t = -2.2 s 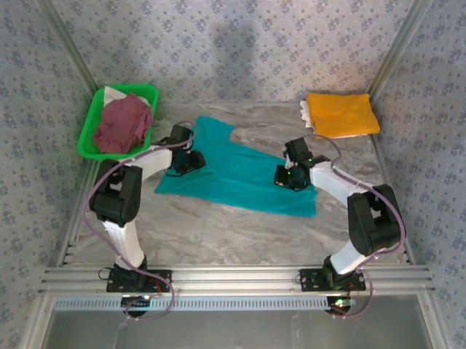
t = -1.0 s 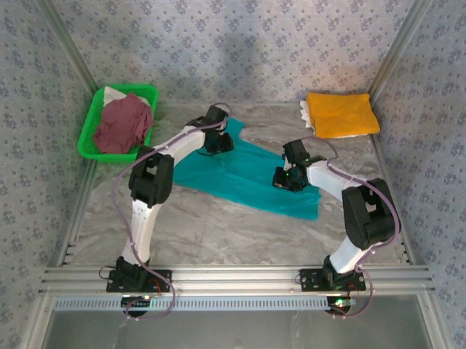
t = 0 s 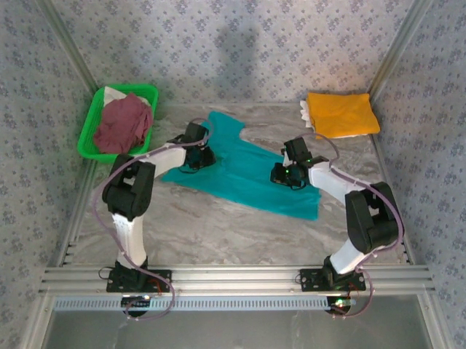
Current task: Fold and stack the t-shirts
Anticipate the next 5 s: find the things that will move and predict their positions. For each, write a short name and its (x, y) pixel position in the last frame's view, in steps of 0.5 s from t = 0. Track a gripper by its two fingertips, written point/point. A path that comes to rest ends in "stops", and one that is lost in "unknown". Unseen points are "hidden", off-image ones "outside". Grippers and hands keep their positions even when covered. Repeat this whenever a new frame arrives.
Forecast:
teal t-shirt: (241, 171) (241, 171) (241, 171) (241, 171) (241, 171) (241, 171) (241, 172) (240, 174) (240, 176) (239, 179) (236, 185)
robot's left gripper: (208, 162)/(212, 160) (226, 141)/(230, 139) (206, 137)/(215, 134) (205, 164)/(209, 163) (224, 150)/(230, 148) (193, 152)/(201, 149) (170, 188)/(177, 184) (165, 210)/(172, 205) (180, 168)/(186, 165) (175, 188)/(180, 184) (168, 181)/(176, 176)
robot's right gripper: (273, 178)/(277, 179) (276, 179)/(280, 181) (277, 177)/(282, 178) (272, 182)/(277, 183) (272, 180)/(277, 182) (271, 182)/(276, 183) (261, 195)/(266, 195) (265, 199)/(270, 200) (294, 175)/(303, 180) (296, 166)/(306, 170) (281, 159)/(292, 162)

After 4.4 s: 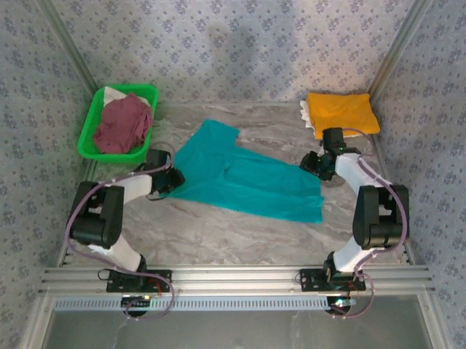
teal t-shirt: (240, 178) (237, 184) (235, 187) (235, 187) (235, 187) (235, 186) (238, 188) (243, 192) (247, 195) stops
robot's left gripper: (176, 184)/(181, 180) (169, 195)/(176, 190) (179, 122)/(191, 119) (186, 133)/(199, 130) (193, 134)/(193, 134) (195, 126)/(195, 126) (199, 142)/(199, 142) (193, 178)/(193, 178) (190, 203)/(190, 203) (183, 203)/(183, 203) (183, 204)/(183, 204)
robot's right gripper: (303, 167)/(313, 172) (281, 160)/(291, 163) (293, 159)/(303, 163) (302, 162)/(312, 167) (303, 162)/(313, 166) (301, 167)/(311, 171) (303, 167)/(312, 172) (305, 167)/(315, 172) (297, 158)/(308, 162) (268, 158)/(279, 158) (268, 167)/(274, 166)

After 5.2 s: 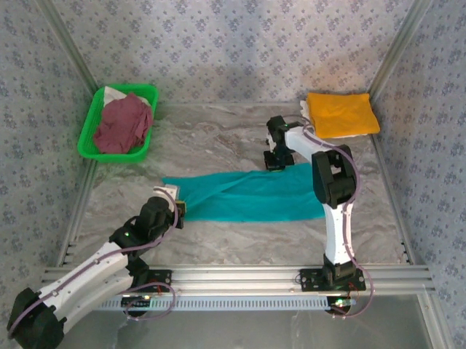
teal t-shirt: (247, 196) (246, 198) (247, 197) (246, 196) (245, 198) (244, 200) (244, 200) (244, 201) (249, 196) (256, 187) (257, 185)
robot's left gripper: (182, 203)/(182, 203) (180, 202)/(180, 202) (179, 200)/(179, 200) (178, 201)/(178, 201) (178, 200)/(178, 200) (177, 201)/(177, 201) (177, 200)/(177, 200) (176, 200)/(176, 200) (176, 200)/(176, 200) (172, 176)/(172, 176) (177, 162)/(177, 162)
robot's right gripper: (273, 170)/(274, 170) (283, 182)/(284, 182) (301, 160)/(313, 164) (304, 164)/(304, 164) (312, 168)/(312, 168) (314, 184)/(321, 188) (290, 170)/(302, 173) (292, 188)/(293, 188) (300, 172)/(300, 172) (301, 143)/(301, 143) (291, 145)/(292, 145)

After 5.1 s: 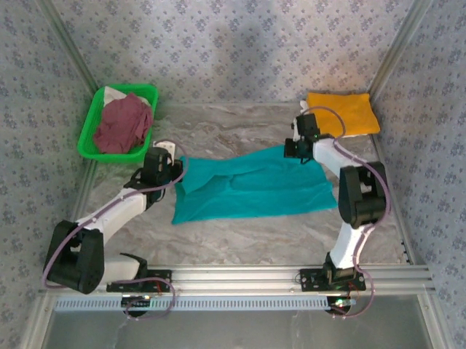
teal t-shirt: (257, 185) (254, 193) (254, 193) (254, 193) (254, 192) (251, 186) (248, 176) (246, 173) (247, 174) (247, 177) (248, 180)
robot's left gripper: (177, 162)/(177, 162) (173, 173)/(173, 173) (174, 175)/(174, 175) (174, 176)/(174, 176) (174, 175)/(174, 175) (174, 160)/(174, 160) (181, 123)/(181, 123) (185, 117)/(185, 117) (178, 130)/(178, 130) (173, 141)/(173, 141) (173, 147)/(173, 147)
robot's right gripper: (290, 150)/(290, 150) (290, 188)/(296, 188) (293, 157)/(302, 160) (283, 168)/(292, 169) (290, 170)/(290, 170) (297, 152)/(297, 153) (306, 133)/(307, 133) (311, 132)/(312, 132) (315, 134)/(316, 135) (318, 150)/(319, 150) (322, 154)/(322, 154)

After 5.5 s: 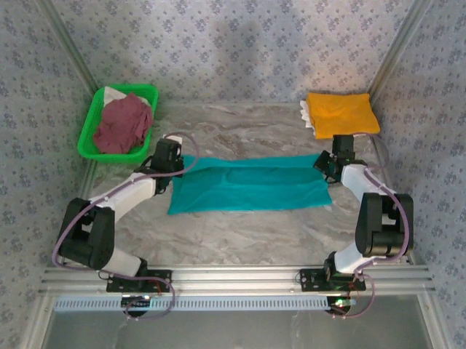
robot's left gripper: (171, 159)/(174, 159) (171, 162)/(182, 164) (188, 159)/(200, 161) (199, 165)/(199, 166) (200, 168)/(200, 168) (200, 191)/(207, 194) (195, 164)/(204, 166) (201, 172)/(209, 173) (201, 178)/(207, 179) (205, 175)/(205, 175) (215, 196)/(215, 196)
robot's right gripper: (323, 164)/(323, 165) (314, 161)/(323, 167) (291, 161)/(301, 165) (283, 172)/(293, 175) (283, 169)/(292, 172) stops

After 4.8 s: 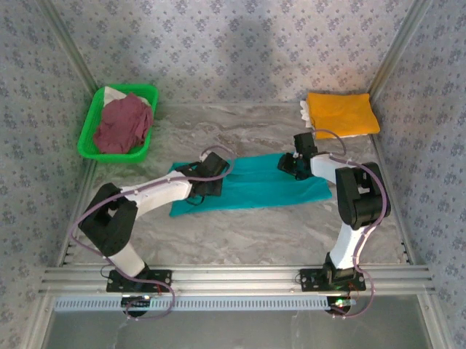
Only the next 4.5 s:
robot's left gripper: (211, 185)/(211, 185) (217, 200)/(217, 200) (223, 191)/(229, 193) (196, 177)/(200, 177) (182, 203)/(186, 202) (201, 171)/(204, 171) (230, 186)/(232, 186) (222, 171)/(226, 170) (202, 183)/(204, 183) (199, 170)/(200, 170)
robot's right gripper: (282, 166)/(292, 170) (283, 166)/(292, 170) (283, 166)/(293, 170) (283, 166)/(293, 170) (287, 166)/(296, 171) (282, 164)/(293, 168) (287, 154)/(299, 159) (292, 154)/(303, 159) (285, 160)/(293, 162) (287, 178)/(297, 180)

